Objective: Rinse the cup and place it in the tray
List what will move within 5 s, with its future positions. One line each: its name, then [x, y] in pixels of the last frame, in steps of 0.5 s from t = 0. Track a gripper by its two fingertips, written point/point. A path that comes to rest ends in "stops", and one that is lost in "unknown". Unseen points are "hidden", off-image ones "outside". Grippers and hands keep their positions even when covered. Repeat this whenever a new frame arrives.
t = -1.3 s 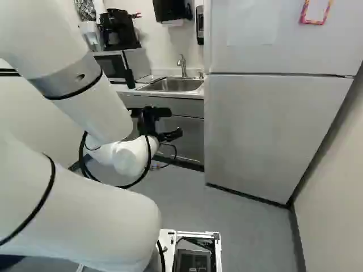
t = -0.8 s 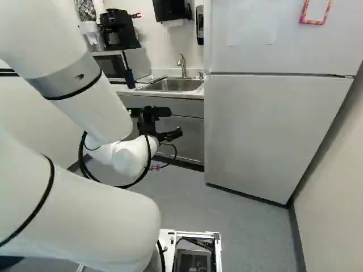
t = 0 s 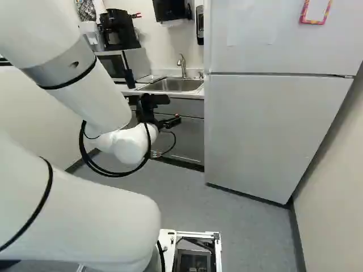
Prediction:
black two-finger gripper: [151, 113]/[178, 116] [151, 106]/[178, 109] [151, 100]/[178, 102] [150, 92]/[178, 94] [150, 87]/[178, 89] [150, 82]/[179, 84] [150, 77]/[179, 78] [150, 72]/[179, 73] [150, 67]/[179, 68] [150, 62]/[179, 63] [150, 57]/[179, 58]

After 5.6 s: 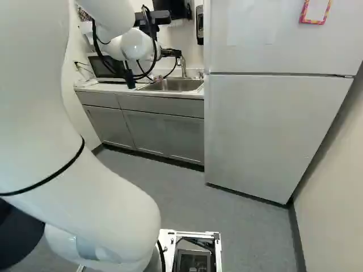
dark blue cup: [130, 79] [130, 79] [132, 80] [128, 81] [124, 83] [121, 85] [120, 88] [124, 90] [119, 92] [115, 95] [112, 97]
metal faucet handle: [183, 58] [183, 58] [185, 57] [183, 58] [182, 59] [182, 59] [185, 60] [192, 61] [193, 62] stops

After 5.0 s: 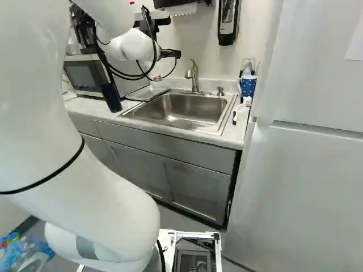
black two-finger gripper: [150, 53]/[179, 54] [150, 53]/[179, 54] [151, 53]/[180, 54] [156, 54]/[184, 55] [161, 56]/[188, 57] [164, 60]/[191, 60] [167, 61]/[193, 60] [168, 59]/[193, 59] stops

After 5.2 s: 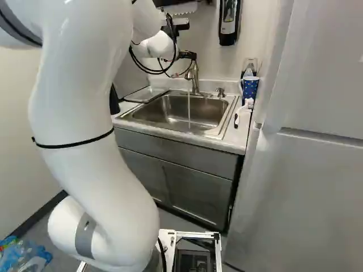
black two-finger gripper: [168, 58]/[195, 58] [169, 59]/[198, 59] [169, 61]/[200, 61] [168, 69]/[200, 69] [169, 83]/[199, 83] [167, 95]/[197, 95] [166, 101]/[196, 101] [161, 100]/[192, 101] [151, 98]/[182, 99] [141, 98]/[173, 99] [134, 100]/[164, 99]

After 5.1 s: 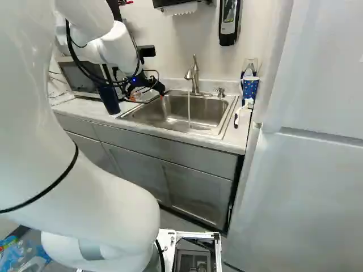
black two-finger gripper: [133, 100]/[162, 99] [124, 101]/[153, 99] [115, 102]/[144, 98] [106, 105]/[136, 100] [103, 107]/[132, 101] [103, 104]/[130, 99] [101, 99]/[129, 96] [99, 95]/[127, 93] [99, 93]/[125, 92] stops

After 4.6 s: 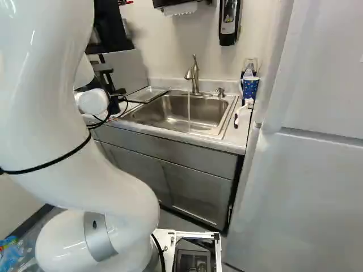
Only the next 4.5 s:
dark blue cup: [109, 99] [110, 99] [110, 99] [111, 98] [112, 95] [113, 92] [122, 89] [130, 86] [140, 86] [150, 87]
black two-finger gripper: [98, 93]/[124, 92] [99, 94]/[124, 93] [101, 95]/[123, 94] [102, 95]/[122, 94] [103, 93]/[122, 92] [104, 90]/[121, 89] [113, 86]/[129, 86] [121, 83]/[137, 82] [132, 82]/[147, 82] [141, 84]/[157, 84]

